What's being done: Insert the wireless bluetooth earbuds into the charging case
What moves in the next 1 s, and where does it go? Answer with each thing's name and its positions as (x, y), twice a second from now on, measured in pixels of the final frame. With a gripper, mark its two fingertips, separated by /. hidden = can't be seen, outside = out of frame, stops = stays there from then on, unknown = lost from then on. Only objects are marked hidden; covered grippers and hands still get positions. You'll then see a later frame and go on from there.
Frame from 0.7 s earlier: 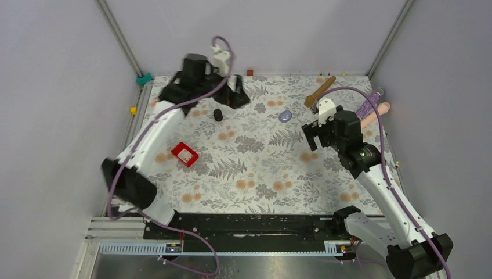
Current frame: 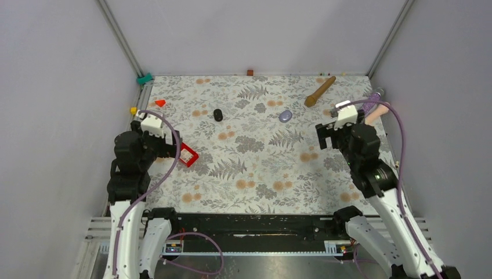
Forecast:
robot's right gripper: (321, 128)/(346, 120) (359, 142)/(391, 140) (345, 148)/(374, 146)

